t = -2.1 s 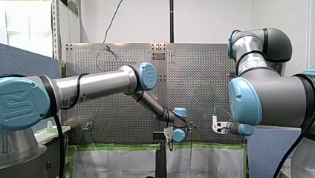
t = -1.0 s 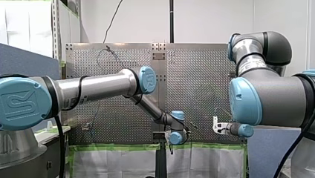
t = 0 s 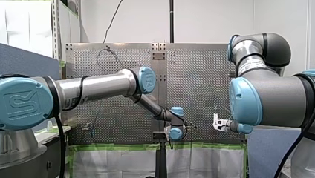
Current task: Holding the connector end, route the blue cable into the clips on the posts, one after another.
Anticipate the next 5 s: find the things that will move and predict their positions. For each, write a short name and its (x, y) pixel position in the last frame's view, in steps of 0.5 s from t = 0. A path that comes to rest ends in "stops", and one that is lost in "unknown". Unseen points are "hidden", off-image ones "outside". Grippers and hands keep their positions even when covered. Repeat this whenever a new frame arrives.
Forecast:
robot's left gripper: (186, 125) (184, 125) (186, 127) (186, 130) (189, 127) (192, 134) (195, 131) (198, 128) stops

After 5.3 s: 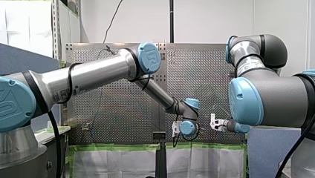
robot's left gripper: (198, 128) (198, 116) (195, 103) (189, 96) (183, 90) (173, 82) (161, 74) (156, 70) (150, 75) (143, 100) (131, 114)
robot's right gripper: (214, 125) (214, 125) (214, 125) (213, 125) (212, 125) (212, 125) (212, 125) (212, 125) (216, 126) (217, 116) (219, 105)

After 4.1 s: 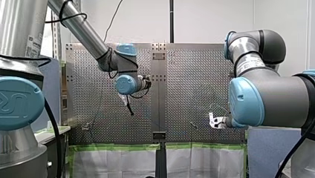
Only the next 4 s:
blue cable: (134, 93) (135, 91) (137, 89) stops
robot's left gripper: (149, 80) (140, 103) (128, 117) stops
robot's right gripper: (216, 124) (218, 115) (218, 100) (215, 90) stops

